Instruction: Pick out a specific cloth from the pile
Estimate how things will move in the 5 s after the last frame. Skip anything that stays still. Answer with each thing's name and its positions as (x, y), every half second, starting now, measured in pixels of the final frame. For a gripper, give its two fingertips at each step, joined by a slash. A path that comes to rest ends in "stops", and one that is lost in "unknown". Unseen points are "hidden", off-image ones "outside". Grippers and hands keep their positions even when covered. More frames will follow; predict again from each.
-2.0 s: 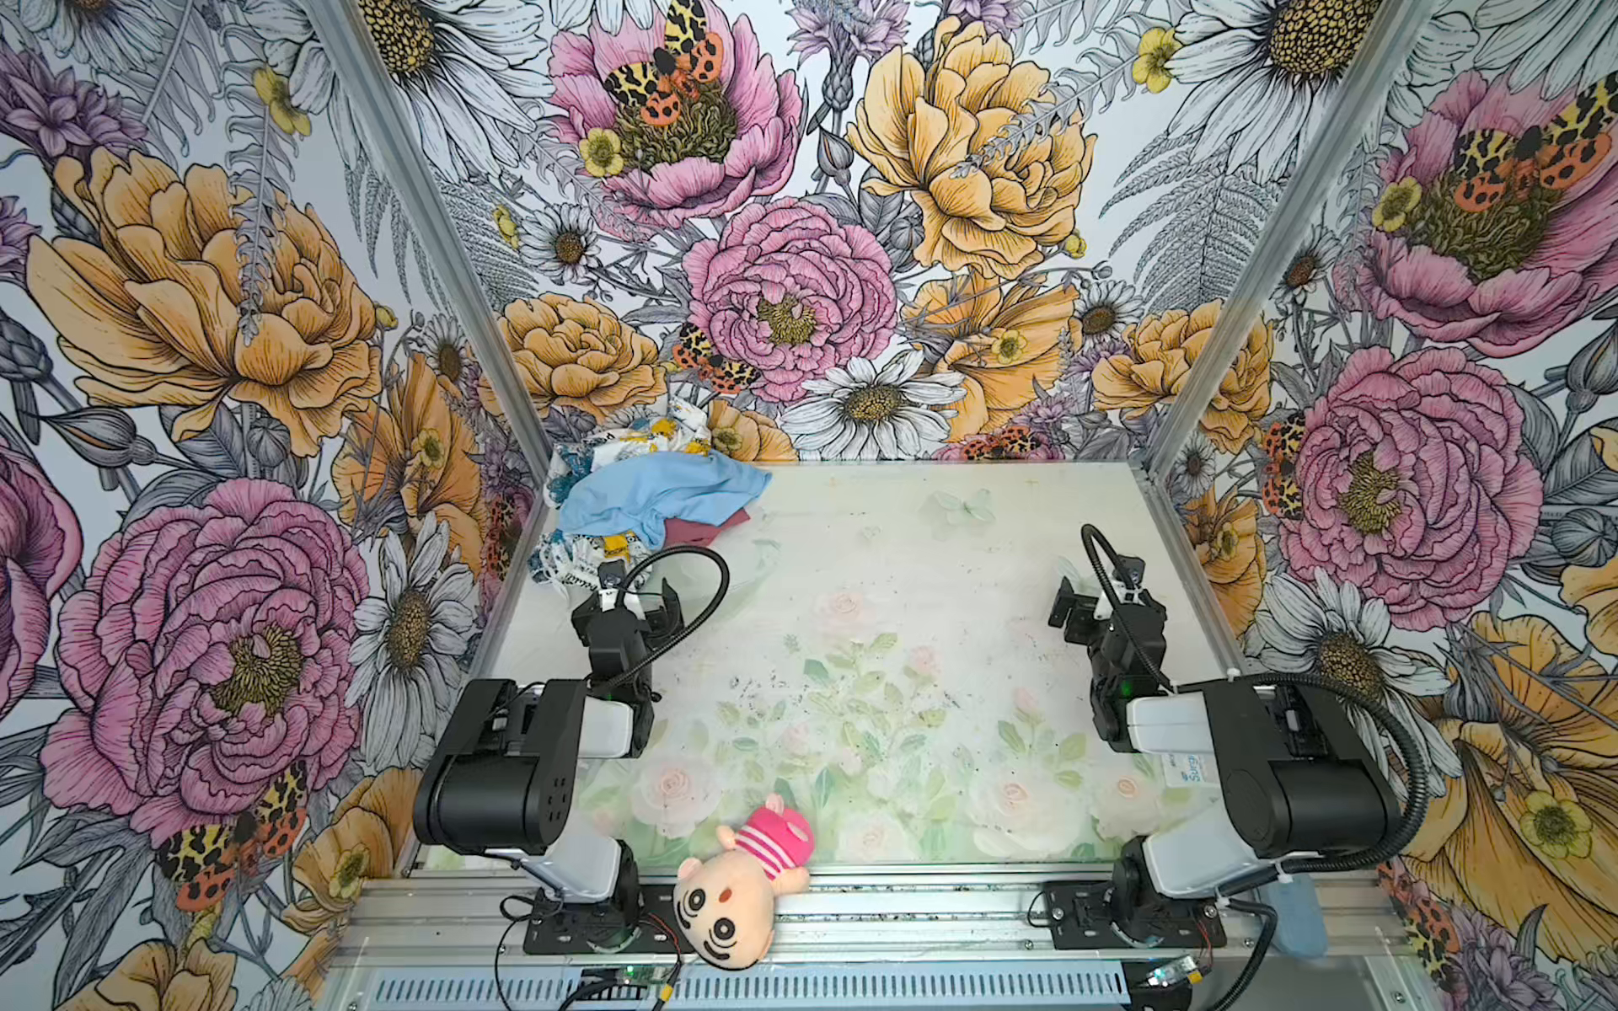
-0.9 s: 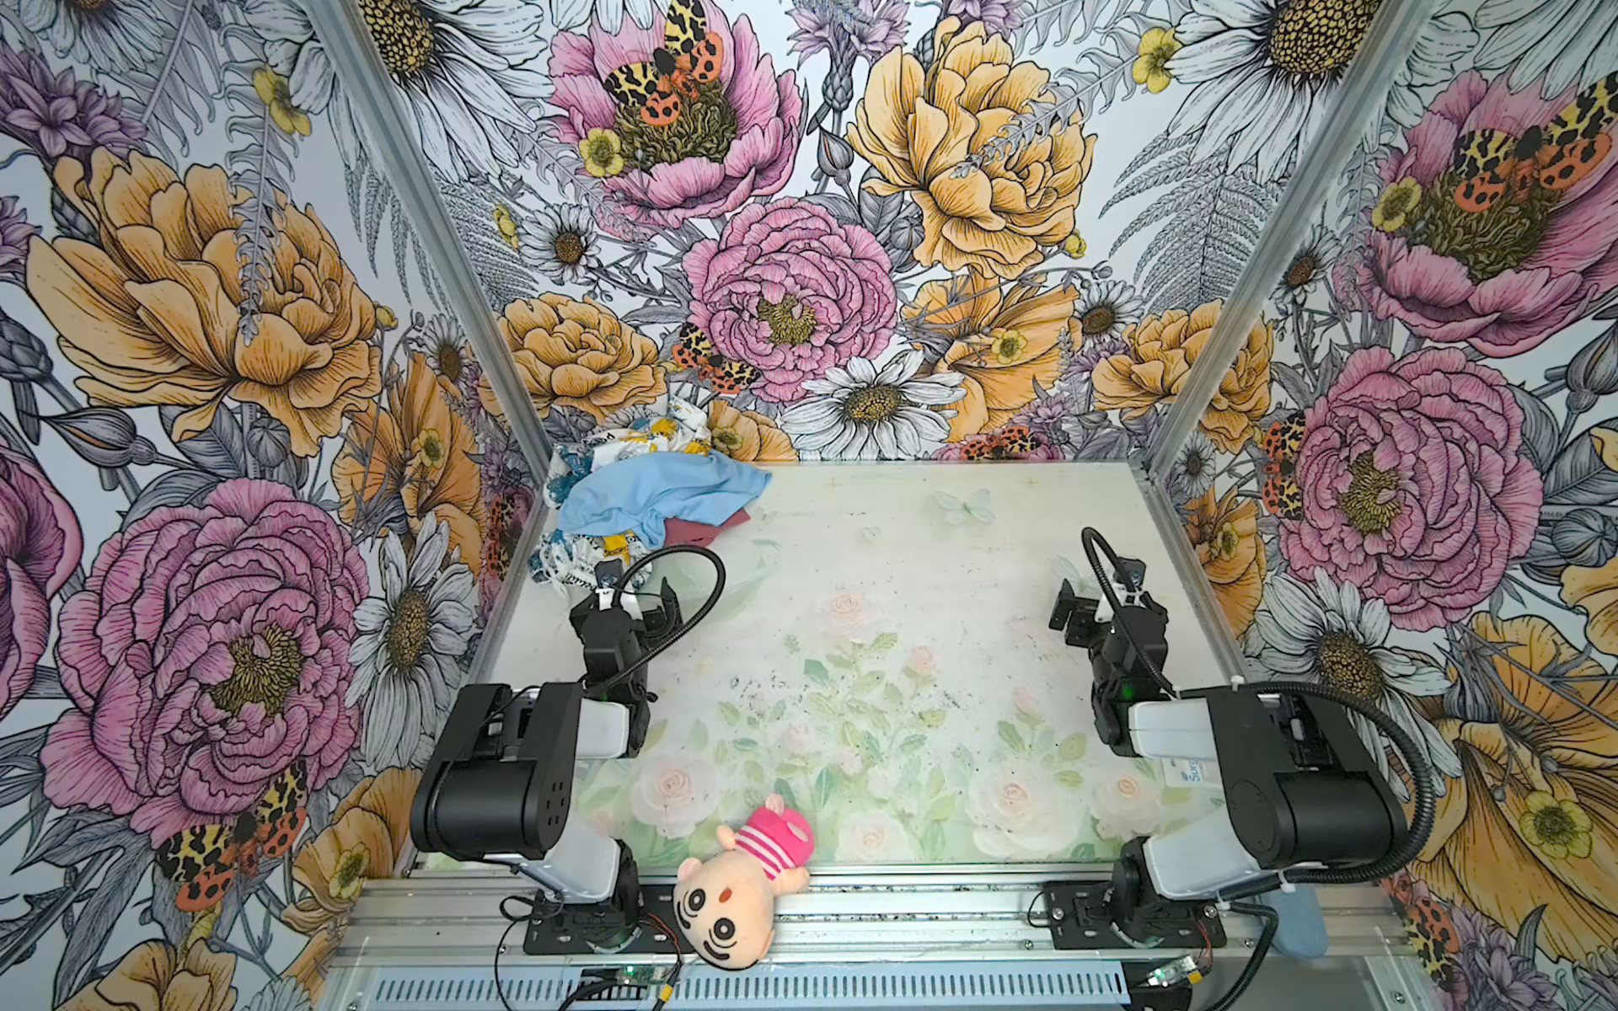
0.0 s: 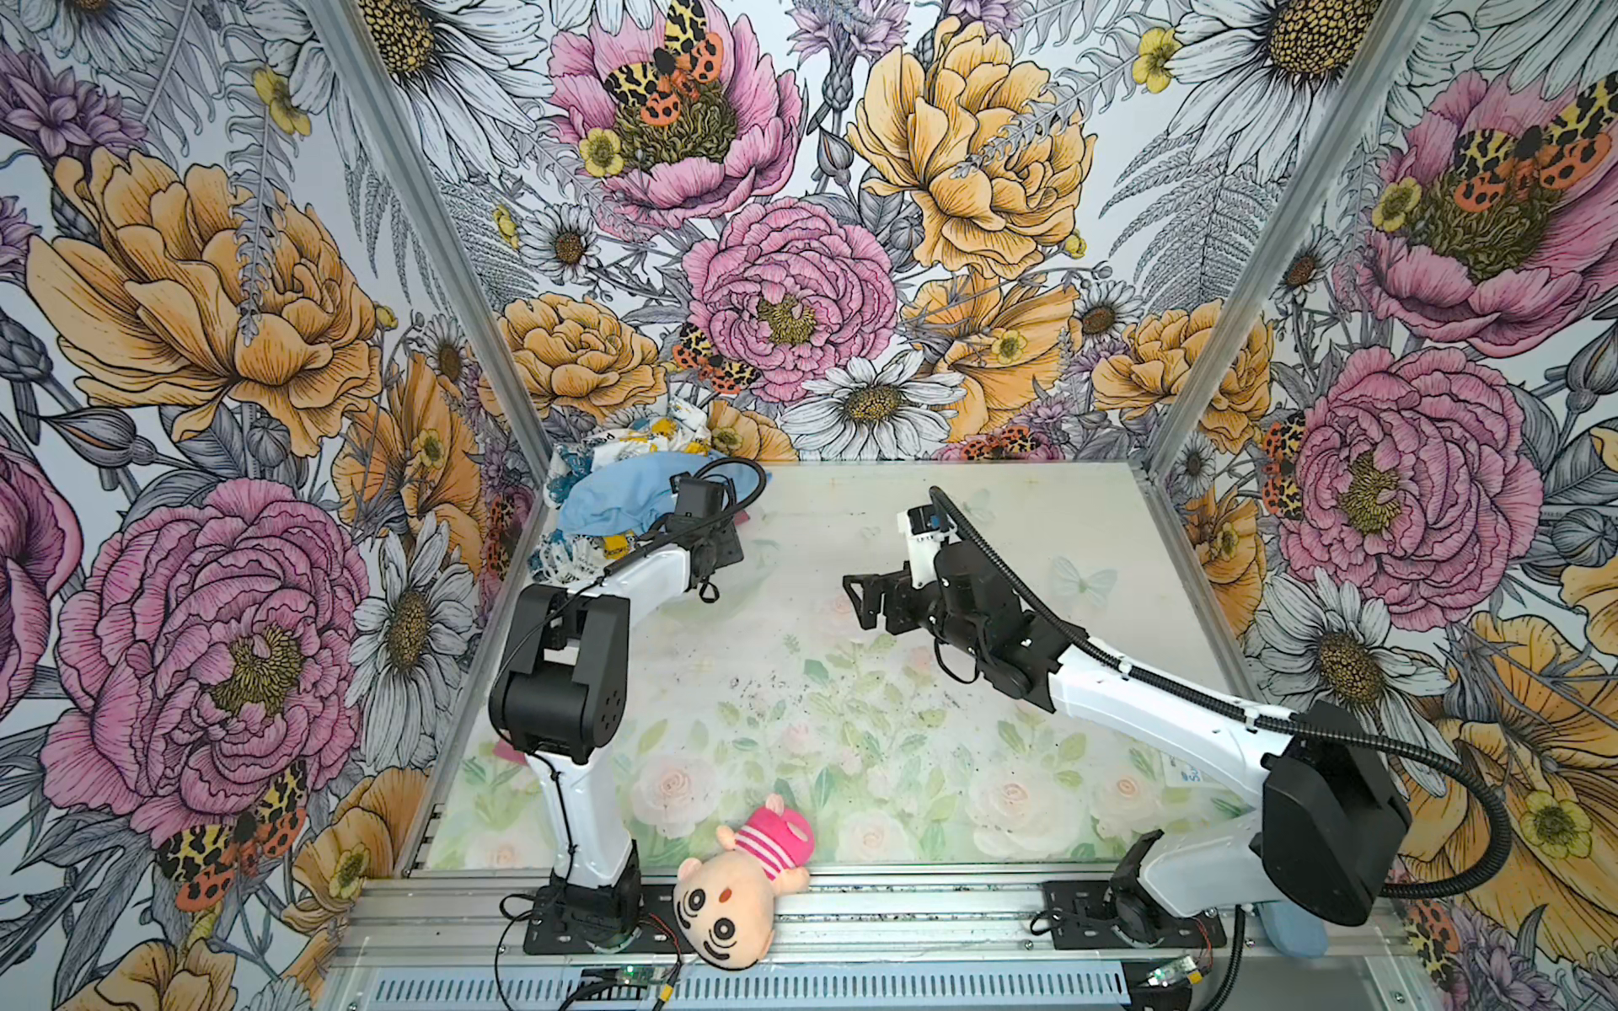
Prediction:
dark red cloth: (688, 523) (688, 523) (688, 523) (709, 490) (773, 389) (946, 485) (1054, 705) stops
robot's left gripper: (693, 551)/(728, 541) (683, 537)/(709, 529) (688, 543)/(710, 537) (687, 528)/(689, 528) (685, 355)/(687, 355) (968, 403)/(970, 404) (861, 533)/(916, 569) (847, 607)/(880, 672) (861, 629)/(886, 694) stops
robot's right gripper: (847, 579)/(903, 568) (820, 578)/(876, 564) (822, 578)/(878, 564) (829, 586)/(885, 571) (863, 587)/(921, 574) (1022, 572)/(1091, 577) (1030, 603)/(1105, 610) (1038, 736)/(1069, 750) (1034, 761)/(1079, 783) (1041, 771)/(1083, 789) (1049, 773)/(1052, 774)

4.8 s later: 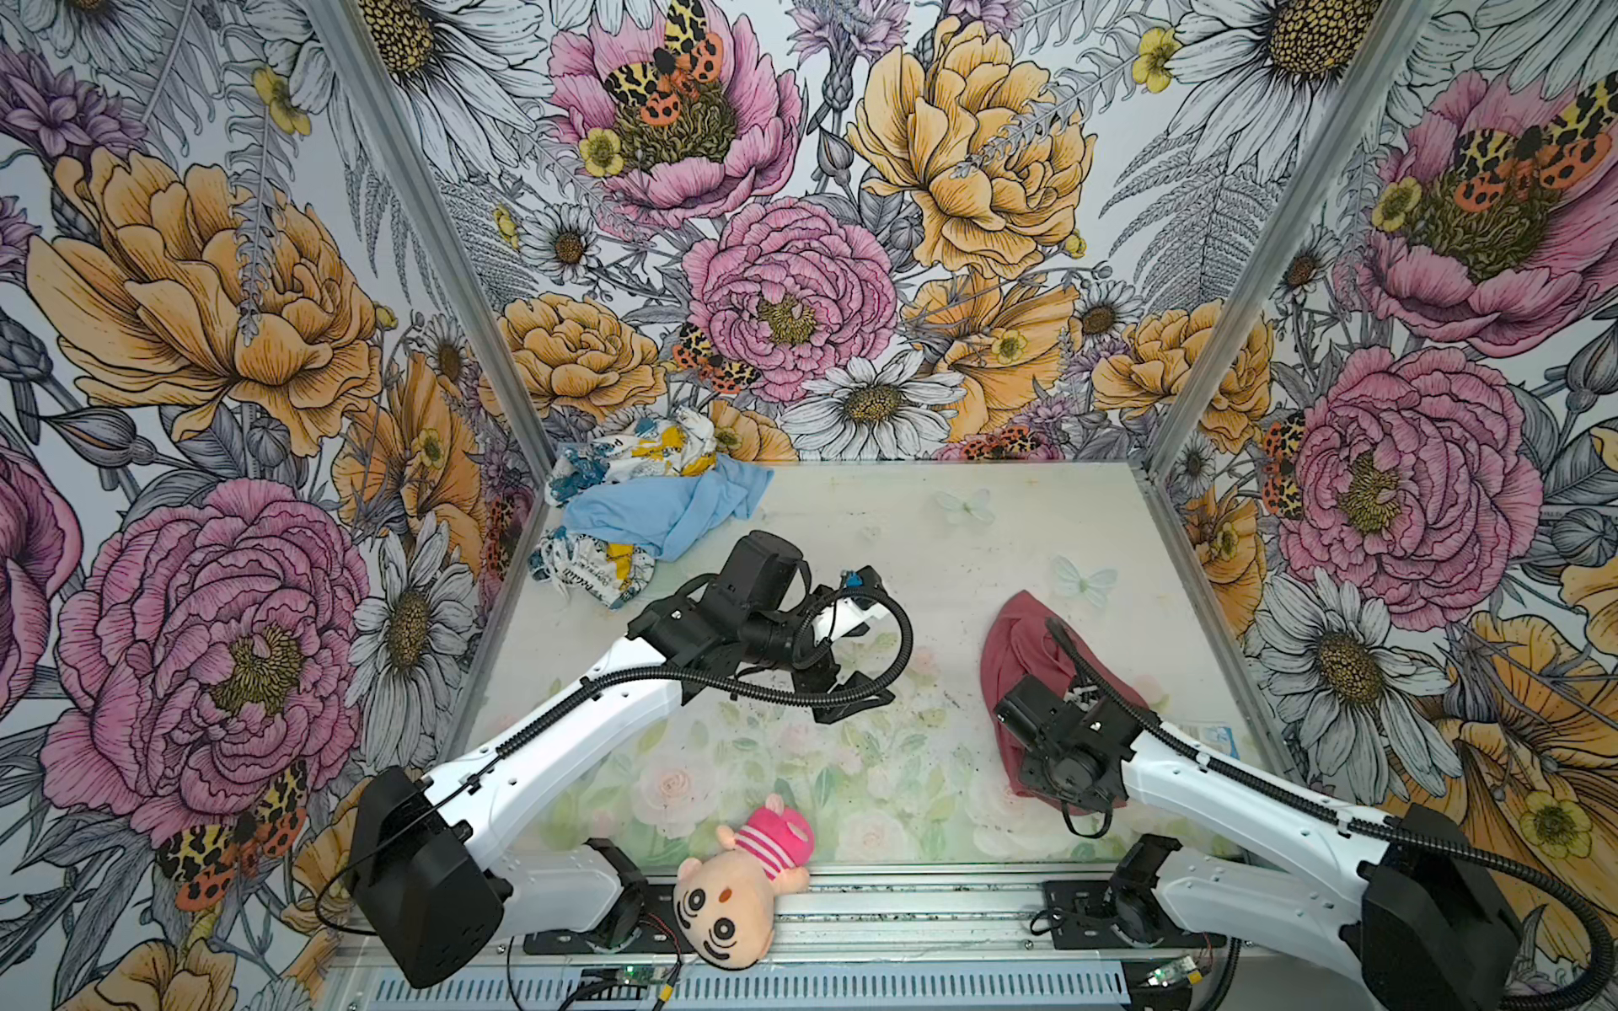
dark red cloth: (1054, 705) (1054, 705) (1054, 705) (1054, 705) (1077, 594) (1130, 397) (1062, 457) (1023, 490) (1028, 495) (1028, 521) (1024, 533)
robot's left gripper: (867, 633)/(889, 698) (866, 632)/(889, 697) (868, 628)/(890, 699) (864, 621)/(887, 691) (827, 574)/(865, 638) (767, 506)/(824, 560) stops
robot's right gripper: (1043, 774)/(1067, 783) (1035, 758)/(1071, 774) (1086, 759)/(1126, 792) (1097, 777)/(1099, 778) (1108, 453)/(1110, 454) (1261, 248)/(1263, 249) (1115, 295)/(1116, 296) (1055, 332)/(1056, 333) (1134, 381)/(1135, 381) (991, 434)/(993, 435) (1063, 514)/(1064, 515)

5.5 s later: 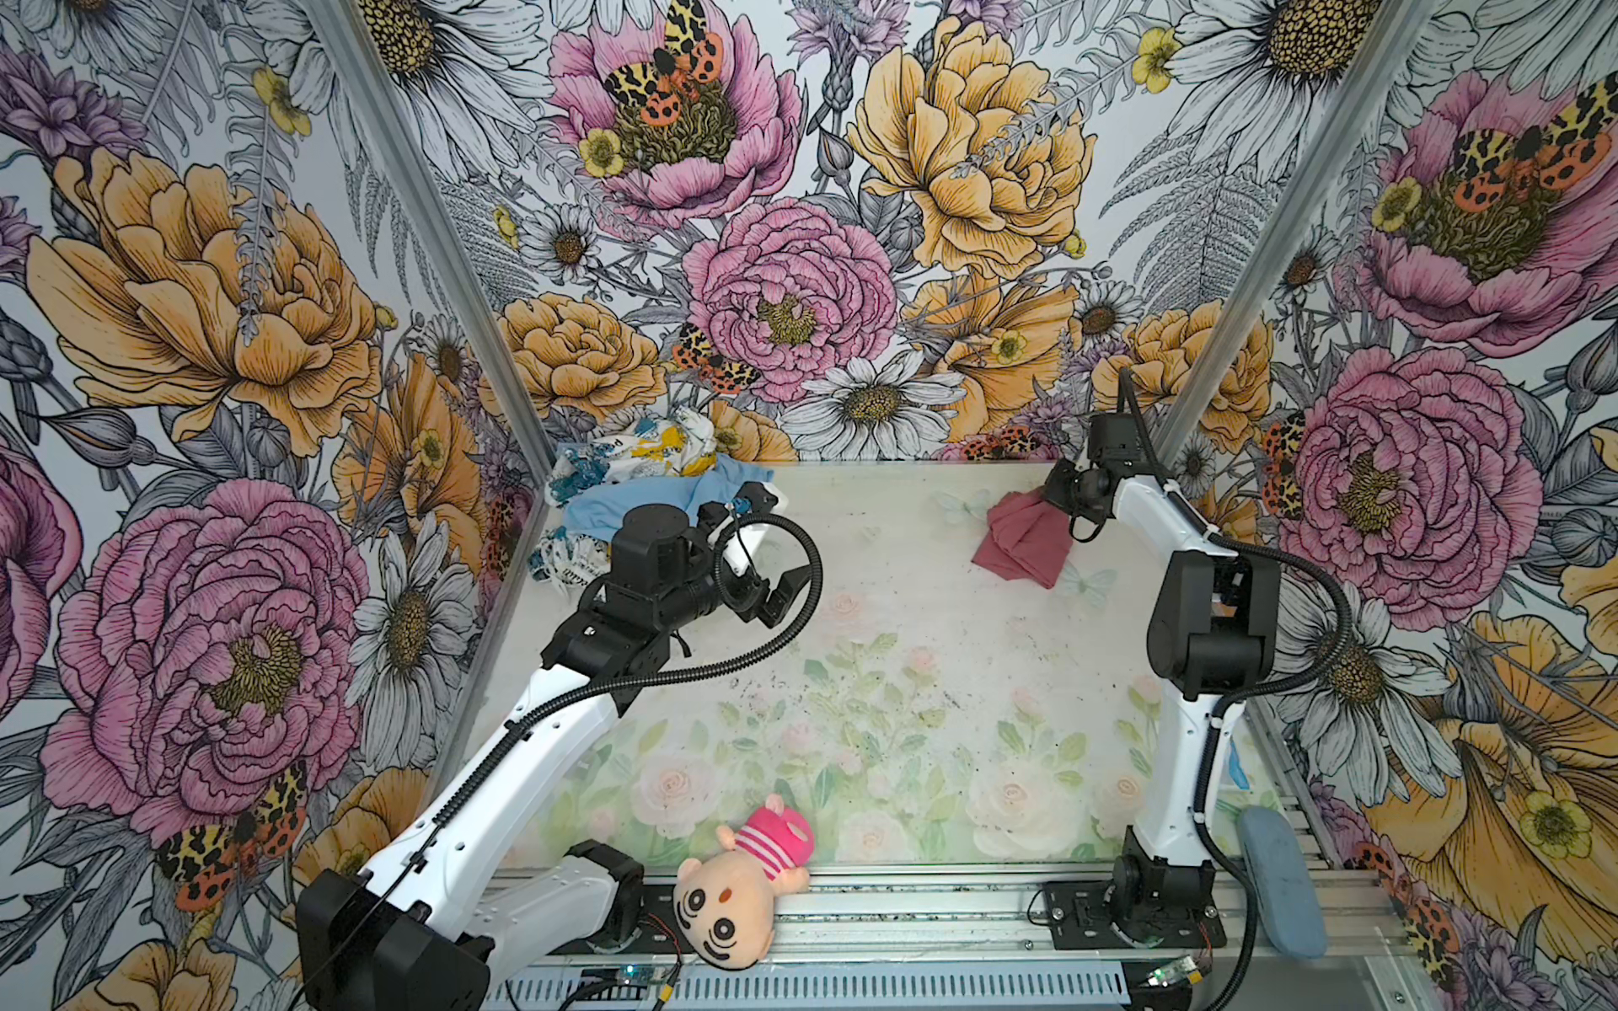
dark red cloth: (1024, 536) (1024, 536) (1024, 536) (1024, 539) (1030, 545) (1066, 541) (1090, 536) (1106, 518) (1102, 511) (1078, 524) (1066, 530)
robot's right gripper: (1055, 493)/(1057, 494) (1050, 503)/(1101, 519) (979, 528)/(1037, 511) (992, 534)/(1043, 512) (1000, 554)/(1045, 541) (1051, 533)/(1056, 533) (1088, 522)/(1093, 522) (1096, 512)/(1102, 512) (1106, 488)/(1112, 488) (1070, 506)/(1075, 506) (1049, 519)/(1078, 517)

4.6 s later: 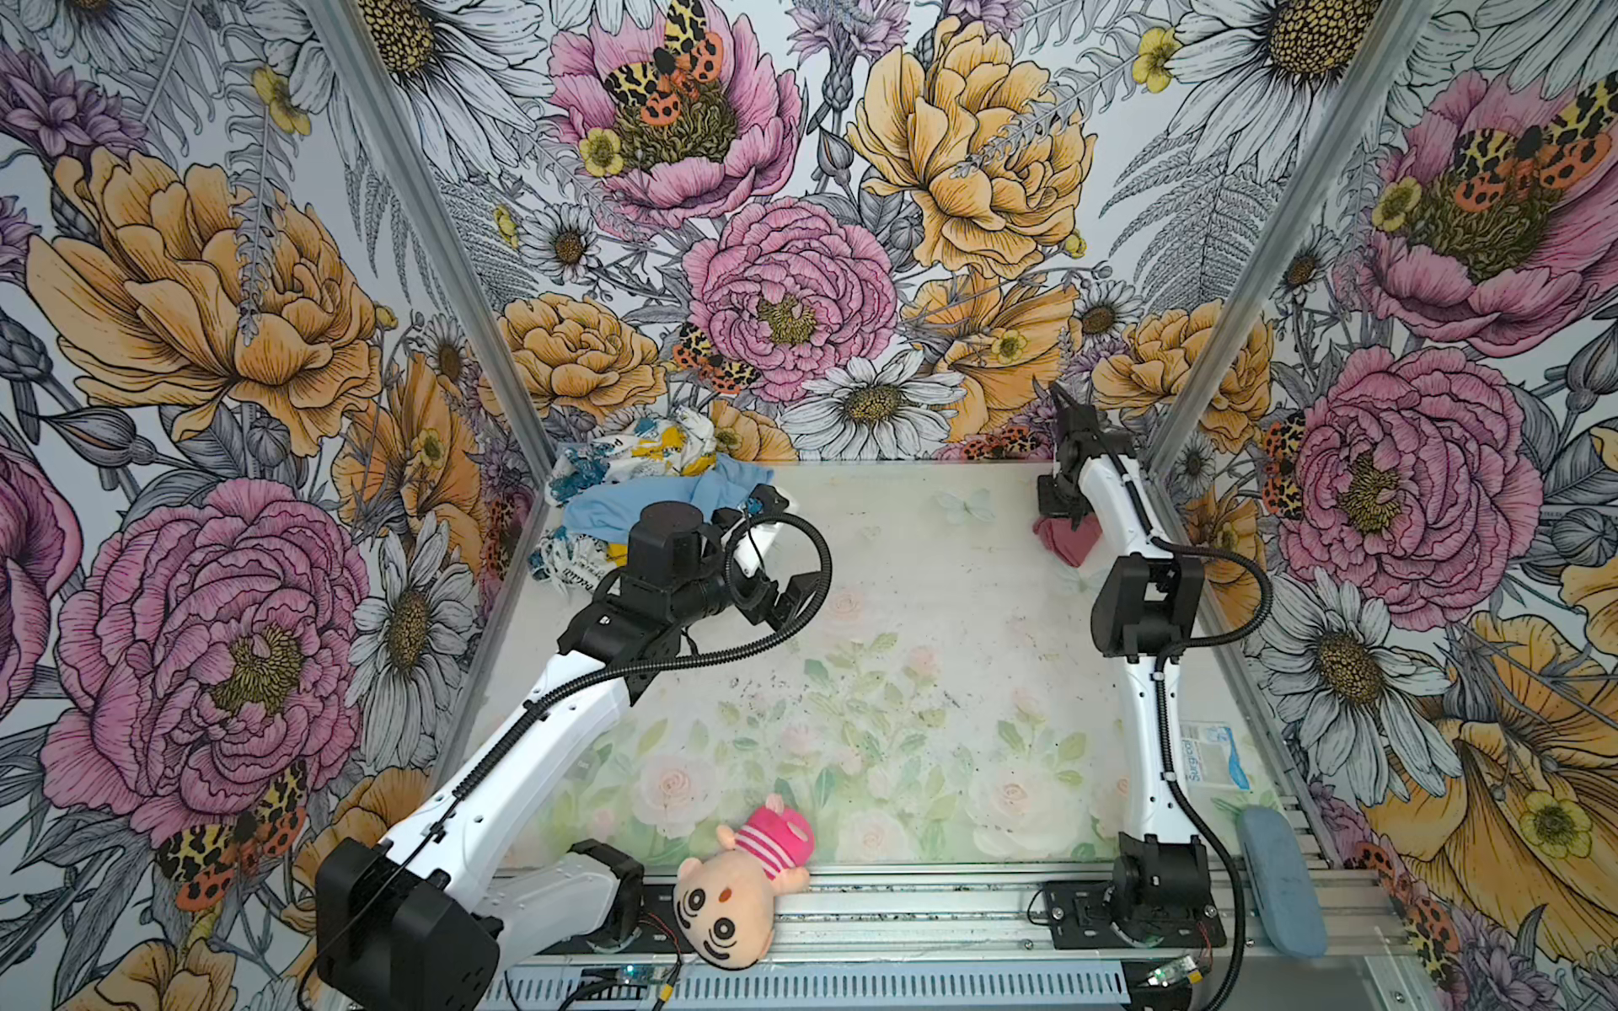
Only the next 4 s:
robot's left gripper: (775, 525)/(825, 576) (778, 526)/(827, 577) (780, 527)/(830, 580) (779, 527)/(829, 580) (735, 519)/(797, 558) (560, 678)/(629, 655) (579, 617)/(644, 598) (591, 593)/(656, 579) (593, 596)/(658, 582)
robot's right gripper: (1064, 511)/(1069, 511) (1045, 519)/(1082, 517) (1042, 492)/(1087, 492) (1049, 447)/(1105, 449) (1051, 456)/(1117, 468) (1051, 609)/(1113, 626) (1065, 609)/(1131, 621) (1047, 596)/(1112, 599) (1050, 583)/(1114, 587)

